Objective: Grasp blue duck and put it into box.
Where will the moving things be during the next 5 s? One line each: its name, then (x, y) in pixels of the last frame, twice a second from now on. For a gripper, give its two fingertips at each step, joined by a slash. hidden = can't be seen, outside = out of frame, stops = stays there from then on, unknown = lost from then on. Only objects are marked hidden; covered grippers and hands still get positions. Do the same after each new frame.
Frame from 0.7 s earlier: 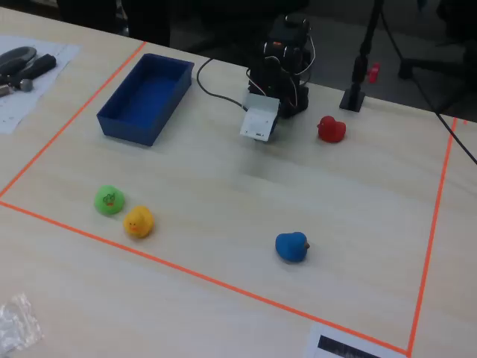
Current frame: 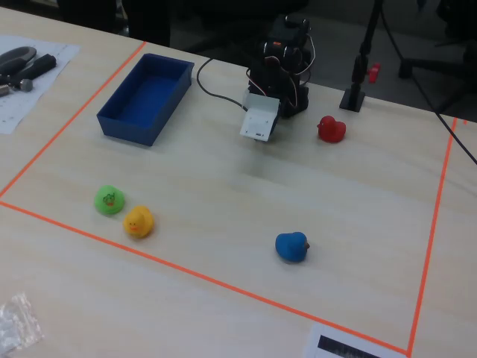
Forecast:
gripper: (260, 143)/(261, 143) (260, 143)/(261, 143) (260, 143)/(261, 143) (260, 143)/(261, 143) (260, 143)/(263, 144) (260, 139)/(260, 139) (272, 141)/(281, 141) (283, 172)/(309, 174) (287, 221)/(324, 222) (271, 240)/(306, 244) (273, 252)/(308, 256)

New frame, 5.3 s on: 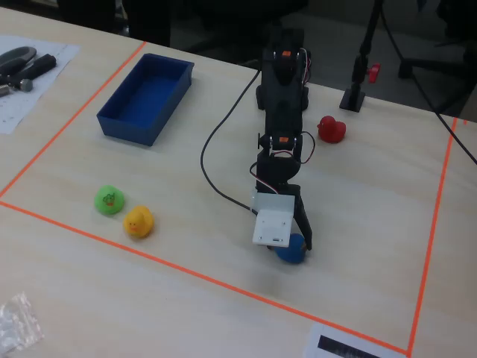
blue duck: (291, 248) (284, 251) (202, 147) (137, 67) (146, 82) (155, 93) (158, 100) stops
gripper: (273, 254)/(306, 258) (272, 257)/(283, 258) (149, 128)/(154, 131) (139, 64)/(138, 67) (148, 86)/(147, 89) (153, 88)/(154, 100) (137, 83)/(138, 90) (255, 132)/(255, 132) (261, 144)/(261, 144) (261, 142)/(261, 142) unknown

